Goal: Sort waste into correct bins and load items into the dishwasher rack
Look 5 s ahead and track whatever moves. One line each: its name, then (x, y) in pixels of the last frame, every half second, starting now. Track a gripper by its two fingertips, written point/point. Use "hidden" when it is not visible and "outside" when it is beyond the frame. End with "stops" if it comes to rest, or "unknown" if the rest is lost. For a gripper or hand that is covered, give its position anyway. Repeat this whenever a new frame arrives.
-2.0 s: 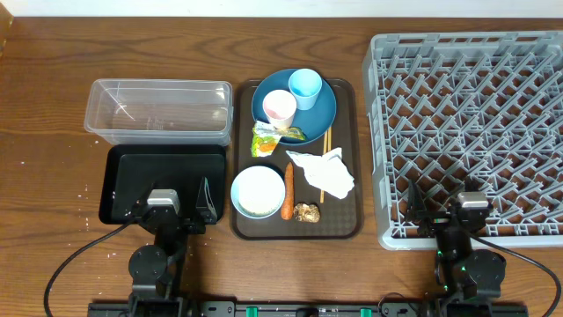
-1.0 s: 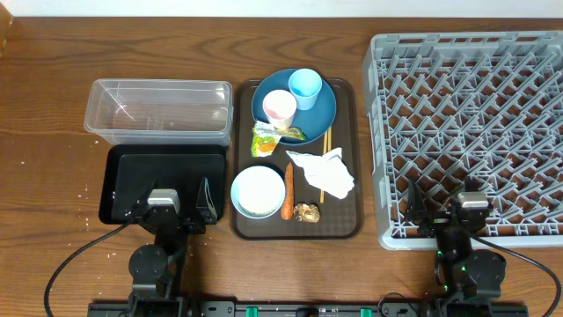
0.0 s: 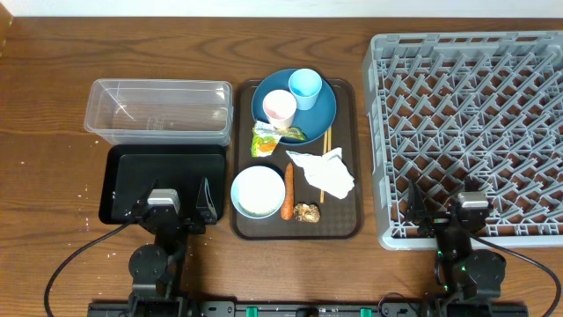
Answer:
robot's left gripper: (158, 181)/(203, 178) (158, 181)/(202, 178) (158, 181)/(202, 178) (158, 181)/(202, 178) (158, 181)/(202, 178) (158, 181)/(203, 178) (163, 179)/(208, 179) (148, 163)/(199, 163) (161, 131)/(213, 131) (191, 122)/(231, 117) (232, 132)/(263, 130)

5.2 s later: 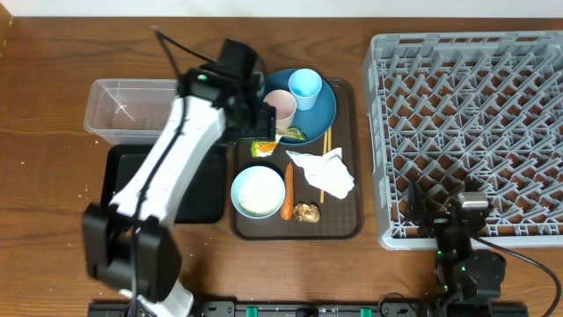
yellow-green snack wrapper: (274, 138) (274, 138) (274, 139) (273, 131) (250, 101) (175, 77) (156, 89) (145, 103) (145, 109) (148, 114) (150, 117)
robot's left gripper: (242, 134)/(272, 133) (245, 142)/(273, 142) (251, 147)/(266, 147) (260, 146)/(261, 146) (232, 111)/(233, 111) (158, 95)/(159, 95) (133, 116)/(133, 115) (121, 126)/(144, 116) (114, 110)/(140, 98) (203, 114)/(247, 108) (268, 140)/(311, 150)

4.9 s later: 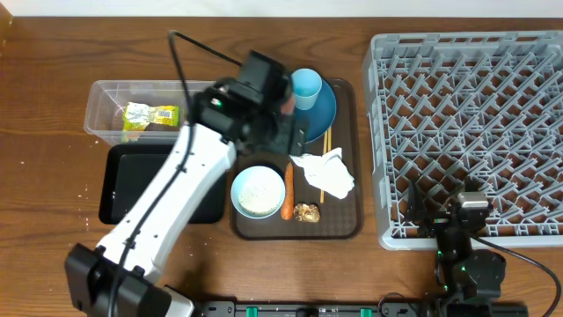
robot's left gripper: (259, 134)/(303, 142) (301, 161)/(341, 178) (309, 168)/(348, 185) (318, 158)/(357, 175) (318, 162)/(355, 178) (313, 168)/(349, 183) (313, 165)/(349, 180) (313, 166)/(348, 180) (316, 167)/(340, 177) (319, 168)/(337, 175) (319, 172)/(333, 178)

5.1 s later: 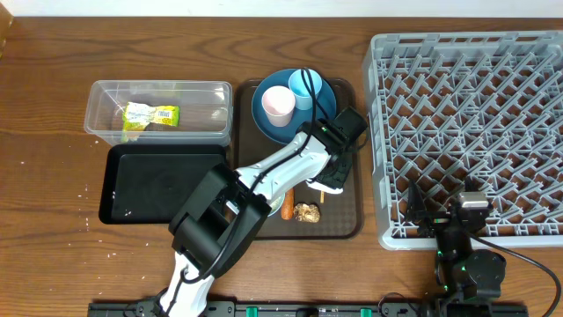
crumpled white napkin: (322, 171) (321, 170) (322, 166) hidden hidden hidden (191, 109) (192, 113) (194, 116) (199, 121) (199, 121)
robot's left gripper: (320, 172)/(332, 177) (325, 174)/(327, 174) (329, 162)/(330, 163) (292, 117)/(293, 117) (202, 88)/(203, 87) (186, 90)/(187, 90) (194, 101)/(195, 101) (194, 109)/(195, 109) (194, 114)/(195, 113) (181, 116)/(203, 110) (158, 120)/(202, 106)

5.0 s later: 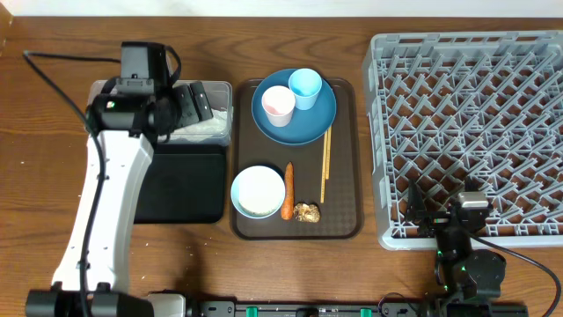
light blue bowl of rice: (258, 192) (258, 192) (258, 192) (258, 192) (258, 192) (257, 192) (256, 191) (255, 191) (252, 191) (249, 191) (246, 191)
robot's left gripper: (158, 120)/(202, 106) (212, 163)/(237, 157) (255, 180)/(278, 180) (268, 182)/(290, 183) (270, 180)/(290, 181) (271, 177)/(288, 178) (272, 175)/(285, 176) (268, 179)/(279, 179) (263, 177)/(272, 177) stops

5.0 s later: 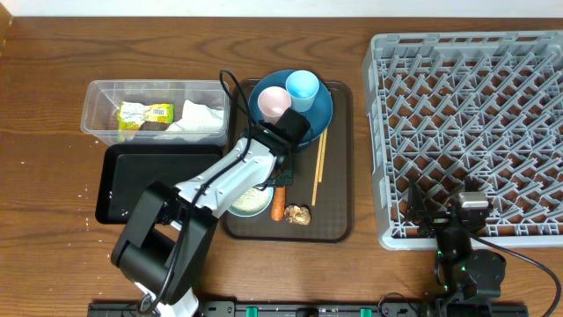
light blue bowl of rice: (246, 191) (245, 191) (245, 194) (245, 195) (243, 195) (240, 193) (238, 189) (229, 181) (201, 170) (152, 167) (122, 165)
robot's left gripper: (260, 176)/(269, 176) (259, 178)/(268, 179) (259, 182)/(268, 183) (258, 187)/(269, 188) (258, 189)/(268, 189) (263, 191)/(264, 191) (261, 190)/(262, 190) (264, 185)/(265, 185) (222, 158)/(223, 158) (158, 151)/(159, 150) (134, 144)/(135, 143)

